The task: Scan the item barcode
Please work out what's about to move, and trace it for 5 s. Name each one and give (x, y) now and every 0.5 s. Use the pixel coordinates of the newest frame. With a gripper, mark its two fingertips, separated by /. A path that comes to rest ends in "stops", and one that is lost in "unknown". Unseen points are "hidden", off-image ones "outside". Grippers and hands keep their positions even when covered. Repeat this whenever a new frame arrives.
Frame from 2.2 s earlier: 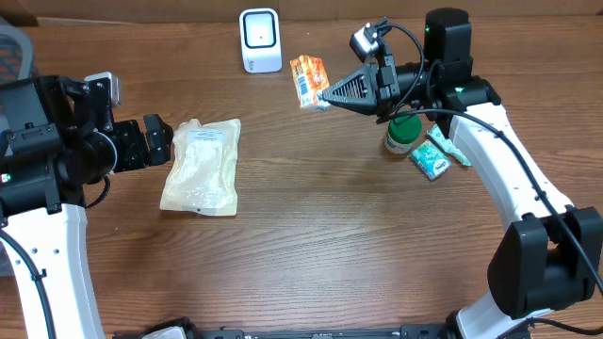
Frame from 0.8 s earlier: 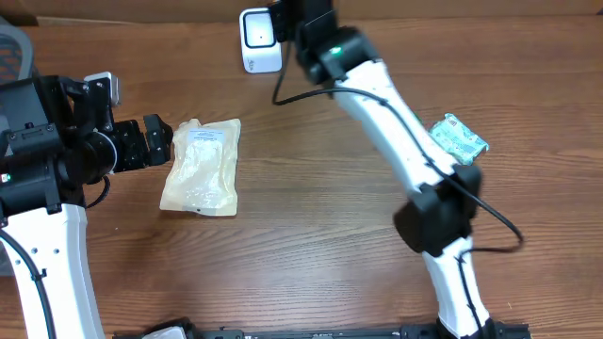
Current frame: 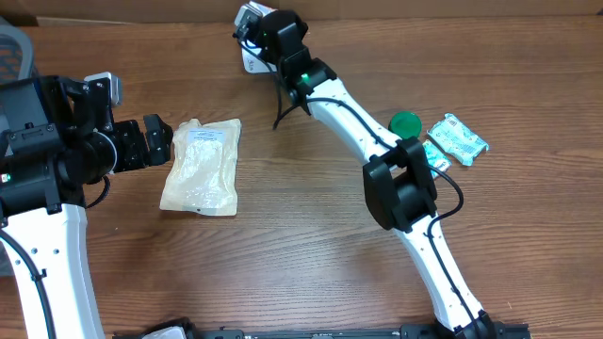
small orange packet: hidden hidden (253, 38) (368, 76) (446, 128) (444, 156) stops
beige pouch with brown label: (202, 168) (202, 168) (202, 168) (202, 168) (202, 168) (202, 168) (202, 168) (202, 168) (202, 168) (202, 168) (227, 166)
robot's right gripper: (276, 21)/(276, 21) (275, 22)/(275, 22) (276, 46)/(276, 46) (407, 84)/(407, 84) (448, 137)/(448, 137) (437, 143)/(456, 150) (340, 93)/(358, 94) (235, 150)/(253, 149) (226, 169)/(243, 168) (217, 172)/(231, 171) (231, 178)/(231, 178)

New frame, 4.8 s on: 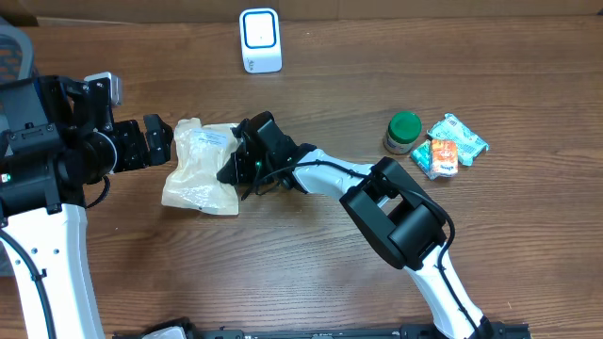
beige pouch with brown label: (203, 168) (264, 164) (317, 150) (327, 148) (310, 160) (301, 168) (300, 168) (299, 170) (299, 172) (304, 175) (303, 180)
robot's left gripper: (118, 141)/(171, 131) (118, 141)/(171, 131) (118, 141)/(171, 131) (118, 141)/(170, 131) (118, 141)/(171, 131) (121, 141)/(172, 130) (184, 128)/(184, 128) (252, 135)/(252, 135) (271, 140)/(271, 140) (275, 149)/(275, 149) (275, 149)/(275, 149)
robot's right gripper: (222, 179)/(222, 178) (284, 170)/(284, 170) (332, 141)/(332, 141) (310, 156)/(311, 156) (269, 182)/(295, 163) (332, 142)/(353, 140) (329, 158)/(348, 158) (319, 175)/(335, 175) (318, 175)/(331, 176) (320, 171)/(341, 174) (306, 176)/(321, 179)

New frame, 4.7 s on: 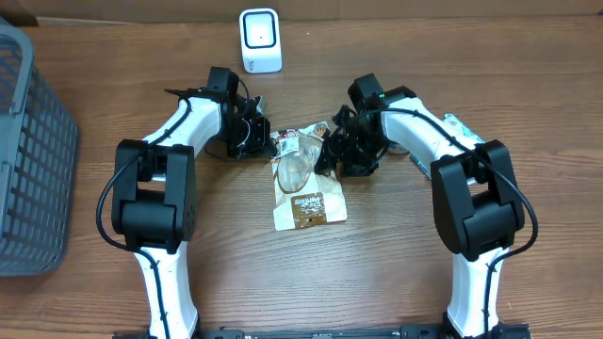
beige pouch with brown label: (306, 177) (302, 181) (301, 184) (293, 140) (295, 125) (304, 80) (295, 35) (290, 32) (286, 30) (289, 32) (297, 47)
robot's left gripper: (275, 149)/(275, 149) (275, 149)/(275, 149) (257, 148)/(257, 148) (142, 122)/(143, 121) (109, 142)/(150, 118) stops
robot's right gripper: (318, 173)/(339, 175) (305, 176)/(312, 177) (305, 178)/(306, 179) (299, 139)/(299, 139) (301, 143)/(301, 143) (308, 42)/(308, 42) (291, 20)/(291, 20) (288, 35)/(288, 35) (291, 36)/(291, 36) (292, 36)/(292, 35) (299, 40)/(300, 40)

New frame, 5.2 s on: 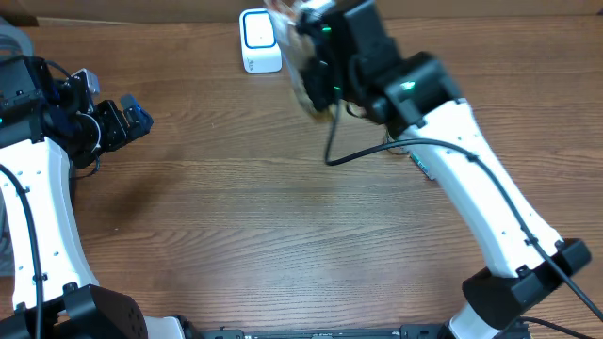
beige pouch with brown label: (303, 58) (370, 143) (373, 171) (366, 169) (359, 167) stops
robot's right gripper: (314, 77)/(315, 77) (365, 140)/(365, 140) (360, 157)/(386, 152) (366, 105)/(413, 96) (392, 107)/(452, 94) (465, 156)/(536, 133) (467, 85)/(544, 76) (451, 68)/(522, 51) (438, 149)/(498, 136) (423, 190)/(476, 178) (416, 196)/(465, 186)

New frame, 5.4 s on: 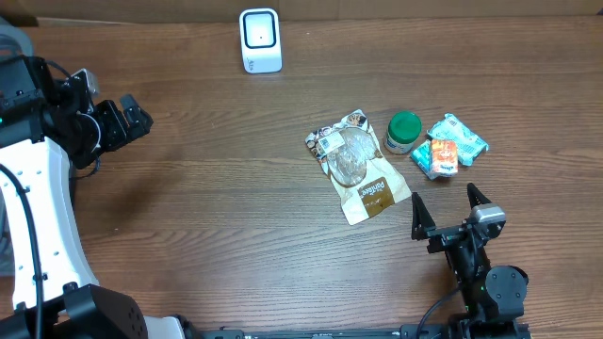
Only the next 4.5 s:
robot's left gripper: (108, 142)/(150, 118) (108, 142)/(150, 118) (113, 129)/(170, 116) (122, 145)/(180, 139) (137, 182)/(192, 178) (137, 196)/(190, 189) (144, 202)/(195, 195) stops

